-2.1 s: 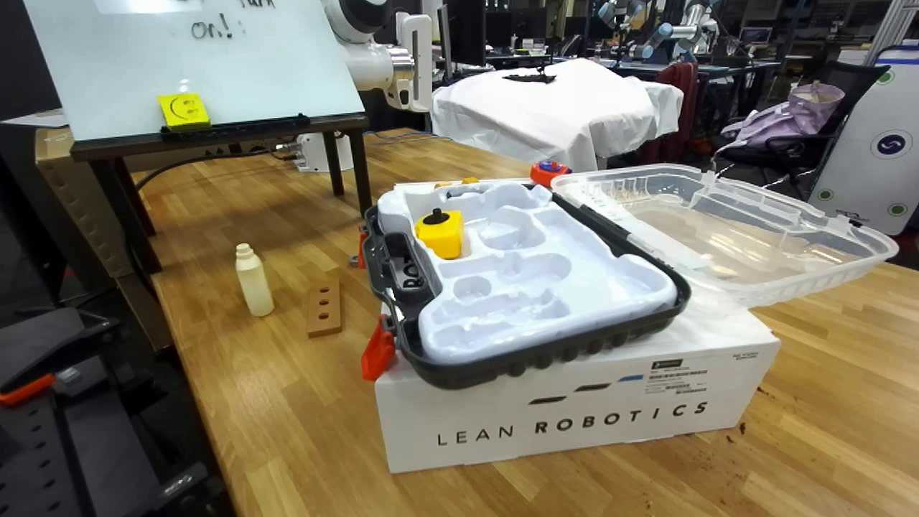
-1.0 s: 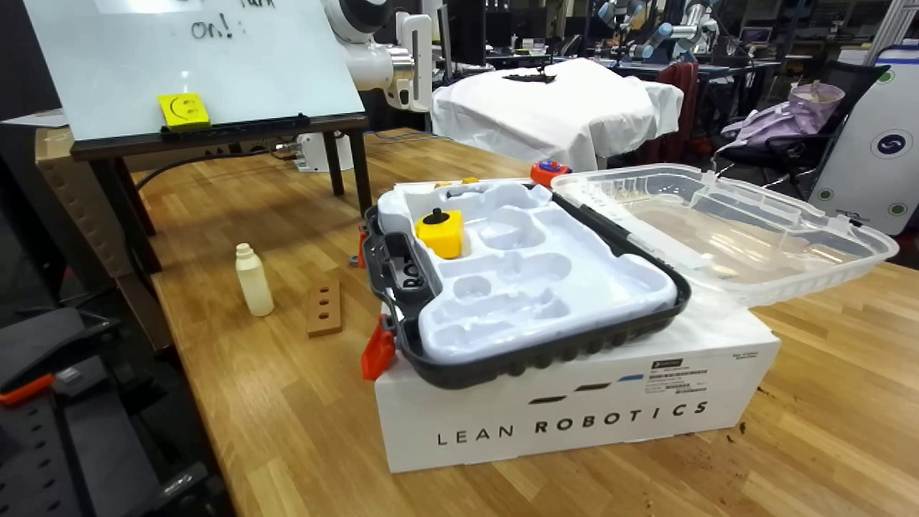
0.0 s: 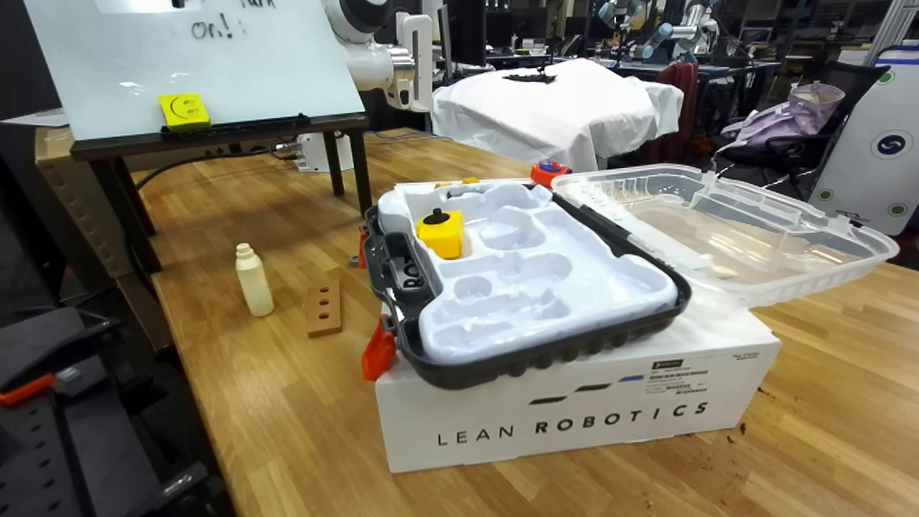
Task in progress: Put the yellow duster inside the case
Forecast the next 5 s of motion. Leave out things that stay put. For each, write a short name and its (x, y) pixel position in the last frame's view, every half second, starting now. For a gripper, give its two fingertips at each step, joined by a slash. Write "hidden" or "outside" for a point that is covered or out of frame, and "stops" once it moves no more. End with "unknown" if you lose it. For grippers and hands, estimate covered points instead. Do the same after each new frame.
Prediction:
black two-finger gripper: (90, 0)/(178, 6) (94, 0)/(181, 6) (119, 0)/(207, 7) (131, 8)/(218, 29) (131, 9)/(217, 30) (136, 30)/(221, 49) (120, 48)/(210, 63) (95, 56)/(190, 67) (96, 59)/(191, 71) (106, 69)/(198, 82) (116, 82)/(206, 93)

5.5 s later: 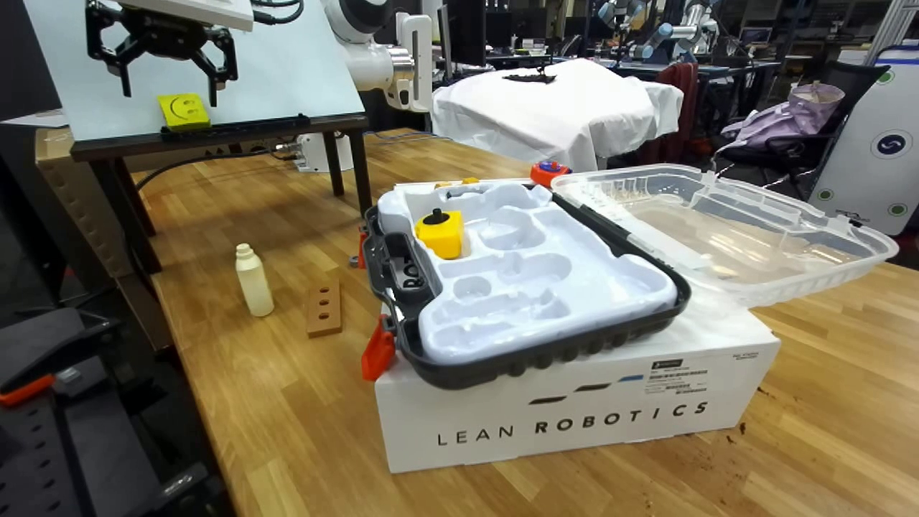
yellow smiley-face duster: (184, 113) (184, 113) (184, 113) (187, 112) (194, 109) (210, 82) (242, 45) (256, 24) (272, 25) (310, 33) (410, 45)
black two-finger gripper: (128, 95)/(214, 105) (138, 102)/(221, 111) (146, 108)/(226, 117) (151, 109)/(223, 117) (168, 109)/(220, 115) (186, 85)/(234, 90) (219, 48)/(265, 52) (235, 27)/(280, 29) (253, 26)/(296, 30) (293, 31)/(333, 37) (395, 46)/(429, 53)

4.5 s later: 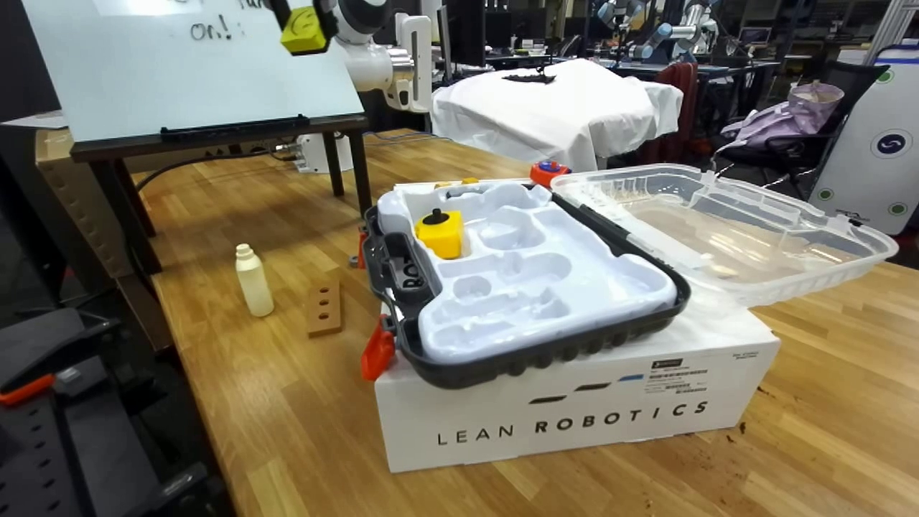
yellow smiley-face duster: (303, 32) (409, 45) (424, 46) (414, 62) (465, 102) (493, 137) (524, 152) (521, 171) (509, 185) (496, 199) (497, 201)
black two-finger gripper: (286, 30)/(326, 36) (394, 46)/(429, 53) (409, 49)/(439, 55) (401, 63)/(430, 72) (452, 102)/(480, 113) (482, 136)/(507, 149) (513, 151)/(537, 164) (511, 170)/(534, 185) (500, 183)/(519, 199) (487, 199)/(503, 216) (488, 201)/(504, 218)

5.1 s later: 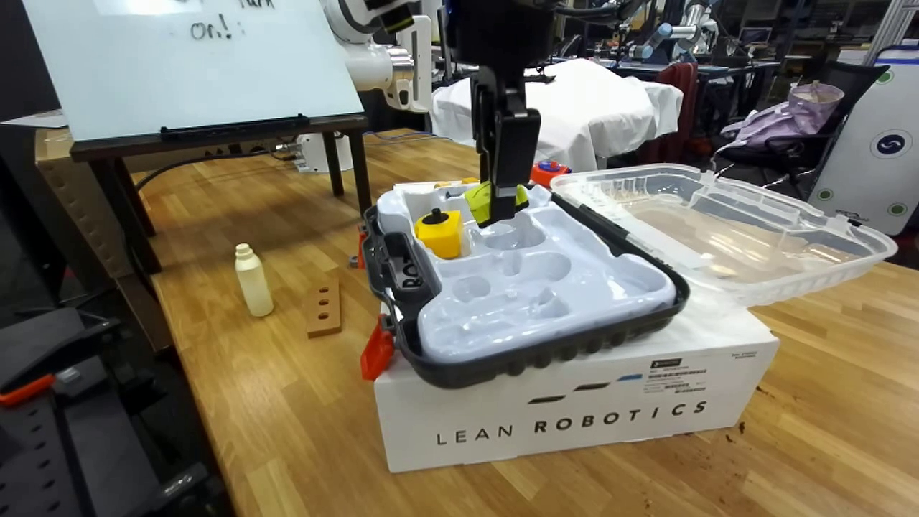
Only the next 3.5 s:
yellow smiley-face duster: (497, 201) (501, 203) (504, 205) (508, 209) (509, 220) (508, 230) stops
black two-finger gripper: (488, 201)/(504, 218) (492, 203)/(508, 220) (497, 204)/(513, 222) (500, 207)/(517, 225) (500, 205)/(520, 228) (484, 177)/(508, 204) (392, 126)/(409, 150) (279, 105)/(289, 126)

